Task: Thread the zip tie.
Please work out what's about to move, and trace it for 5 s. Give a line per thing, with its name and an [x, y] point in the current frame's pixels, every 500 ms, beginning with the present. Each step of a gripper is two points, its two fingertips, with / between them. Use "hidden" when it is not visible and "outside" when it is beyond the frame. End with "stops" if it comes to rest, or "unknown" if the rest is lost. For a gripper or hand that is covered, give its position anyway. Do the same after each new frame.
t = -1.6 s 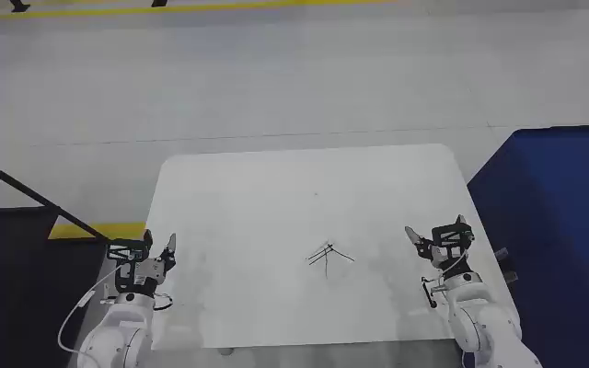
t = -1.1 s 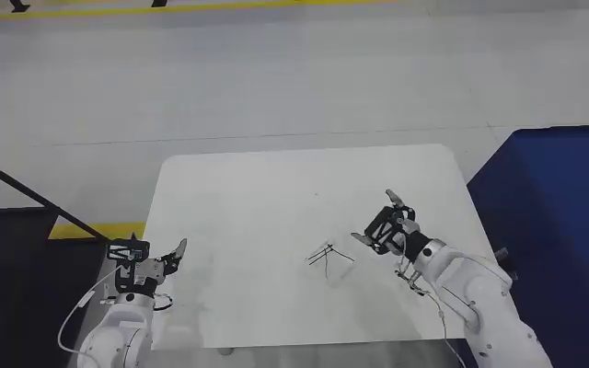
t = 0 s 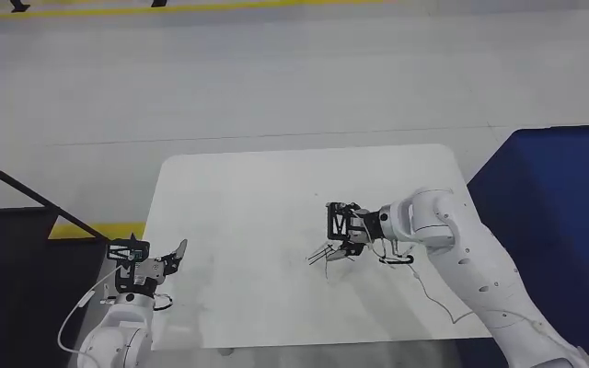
black zip tie: [320, 257] [320, 257] [320, 257] hidden hidden hidden hidden hidden [355, 244] [351, 251] [345, 258]
robot's left gripper: [131, 236]/[190, 241] [131, 236]/[190, 241] [131, 236]/[190, 241] [131, 236]/[190, 241] [131, 236]/[190, 241] [131, 236]/[190, 241] [131, 236]/[190, 241] [131, 236]/[190, 241] [131, 236]/[190, 241] [131, 236]/[190, 241] [167, 237]/[219, 253]
robot's right gripper: [329, 263]/[329, 207] [342, 278]/[330, 223] [331, 260]/[328, 249] [326, 261]/[322, 252] [323, 264]/[318, 252] [317, 256]/[317, 256] [326, 255]/[326, 255] [348, 258]/[347, 257] [345, 261]/[345, 260] [347, 260]/[346, 259] [334, 273]/[333, 272]

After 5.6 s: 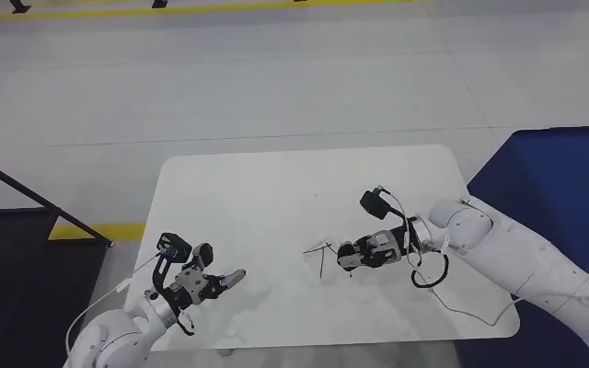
black zip tie: [345, 257] [325, 264] [314, 279] [307, 287] [304, 287] [301, 285] [298, 286] [297, 295] [298, 296] [297, 296] [293, 295]
robot's left gripper: [209, 247]/[247, 273] [240, 253]/[268, 272] [276, 254]/[287, 261] [294, 263]/[305, 270] [299, 265]/[303, 267] [299, 267]/[299, 267] [285, 254]/[285, 254] [293, 274]/[293, 274] [299, 279]/[299, 279] [296, 272]/[296, 272] [289, 271]/[289, 271]
robot's right gripper: [337, 264]/[337, 263] [319, 262]/[319, 262] [305, 291]/[305, 290] [300, 297]/[300, 297] [298, 295]/[298, 295] [297, 294]/[298, 294] [309, 300]/[303, 286] [312, 296]/[305, 287] [298, 298]/[297, 296] [295, 302]/[294, 298] [303, 292]/[300, 290]

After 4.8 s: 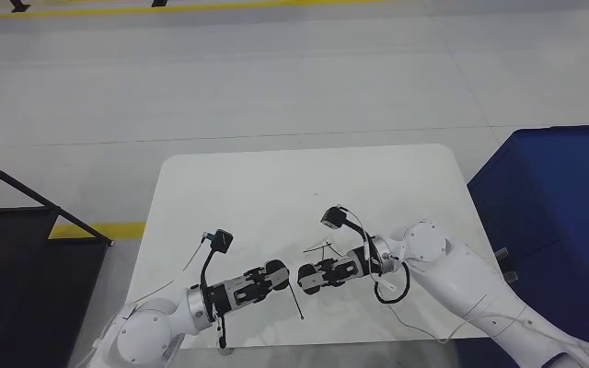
black zip tie: [293, 293] [294, 296] [294, 296] [294, 296] [302, 280] [314, 244] [312, 225] [306, 220] [306, 220] [298, 220] [302, 240]
robot's left gripper: [290, 270]/[290, 270] [291, 271]/[291, 272] [294, 273]/[294, 273] [292, 272]/[293, 272] [266, 253]/[271, 261] [266, 247]/[270, 250] [279, 241]/[274, 242] [298, 239]/[301, 240] [300, 236]/[300, 236] [292, 236]/[292, 236] [290, 254]/[291, 254]
robot's right gripper: [300, 286]/[298, 284] [297, 297]/[296, 295] [291, 299]/[291, 298] [290, 299]/[290, 299] [299, 279]/[299, 279] [312, 238]/[311, 238] [310, 217]/[309, 217] [301, 219]/[301, 219] [297, 225]/[297, 225] [328, 205]/[316, 204] [340, 208]/[322, 219]

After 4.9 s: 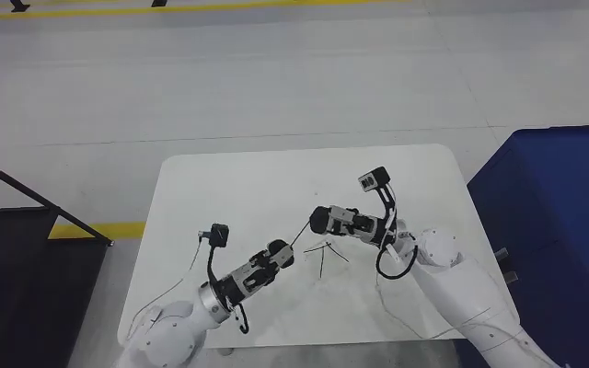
black zip tie: [301, 233] [306, 267] [310, 271] [313, 271] [316, 270] [317, 270] [318, 271] [325, 266] [350, 246] [391, 214] [407, 201]
robot's left gripper: [292, 246]/[293, 246] [293, 280]/[294, 280] [294, 281]/[294, 281] [302, 285]/[302, 285] [304, 279]/[304, 279] [307, 281]/[307, 281] [304, 283]/[304, 283] [305, 282]/[305, 282] [281, 274]/[284, 273] [280, 274]/[282, 273] [297, 282]/[302, 287]
robot's right gripper: [332, 210]/[311, 218] [354, 220]/[335, 232] [353, 221]/[334, 234] [329, 245]/[324, 262] [312, 262]/[311, 267] [312, 274]/[312, 276] [310, 275]/[310, 275] [310, 276]/[310, 276] [334, 253]/[334, 253] [391, 202]/[390, 203] [398, 198]/[398, 198]

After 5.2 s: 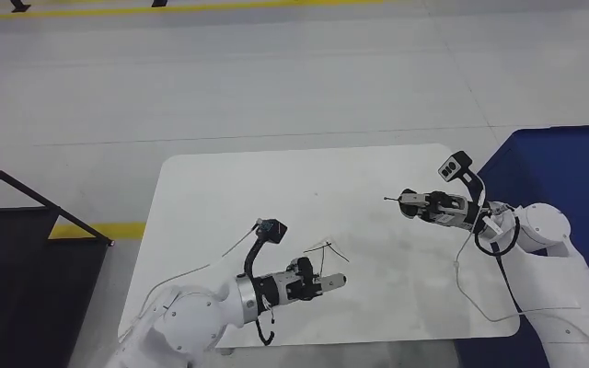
robot's left gripper: [310, 269]/[346, 280] [310, 246]/[355, 251] [321, 261]/[381, 269] [331, 255]/[392, 260] [325, 256]/[357, 212] [328, 262]/[357, 216] [322, 268]/[344, 219] [332, 286]/[335, 224] [333, 288]/[326, 223] [355, 279]/[340, 218] [341, 269]/[323, 218]

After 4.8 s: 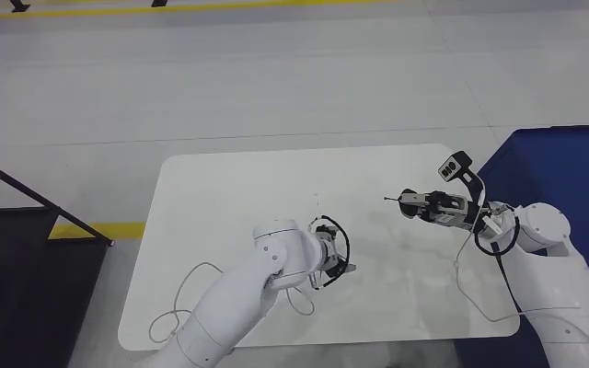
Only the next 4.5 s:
robot's left gripper: [348, 274]/[335, 226] [335, 268]/[319, 214] [337, 254]/[332, 200] [311, 243]/[325, 195] [320, 250]/[350, 210] [324, 249]/[364, 218] [324, 250]/[364, 220] [327, 252]/[368, 223] [334, 245]/[357, 228] [339, 236]/[348, 229]

